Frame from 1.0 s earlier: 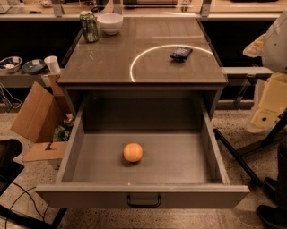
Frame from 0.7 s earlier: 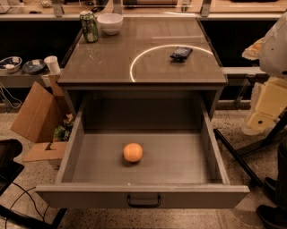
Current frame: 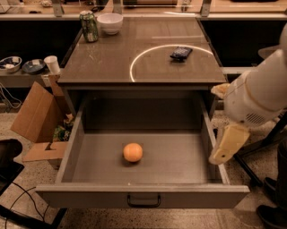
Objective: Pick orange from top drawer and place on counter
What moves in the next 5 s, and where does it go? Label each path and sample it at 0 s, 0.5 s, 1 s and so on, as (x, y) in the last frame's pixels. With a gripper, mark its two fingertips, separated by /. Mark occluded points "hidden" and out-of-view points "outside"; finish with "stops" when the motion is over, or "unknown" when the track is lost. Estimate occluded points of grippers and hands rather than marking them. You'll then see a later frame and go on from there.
orange: (133, 153) (133, 153) (133, 153) (133, 153) (133, 153) (133, 153) (133, 153) (133, 152) (133, 151) (133, 150) (129, 128)
robot gripper: (214, 161)/(212, 90) (191, 161)/(192, 98) (181, 160)/(185, 100) (172, 162)/(174, 102) (153, 163)/(156, 109) (139, 164)/(144, 116) (136, 167)/(142, 125) (132, 167)/(138, 133) (128, 161)/(134, 140) (128, 160)/(133, 138) (125, 139)/(129, 117)

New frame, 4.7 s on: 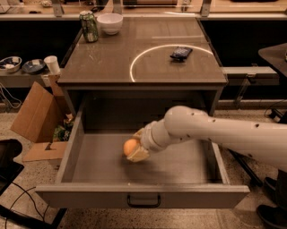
orange: (133, 148) (126, 118) (115, 89) (101, 60) (110, 44) (124, 39) (128, 45) (133, 51) (135, 52) stops
robot gripper: (129, 158)/(133, 136) (123, 130)/(127, 108) (112, 100)/(116, 79) (99, 71)/(103, 51) (106, 54)/(110, 35) (118, 49)/(123, 31) (123, 55)/(128, 37) (127, 60)/(132, 43) (129, 62)/(134, 45) (128, 64)/(136, 40) (128, 63)/(138, 31)

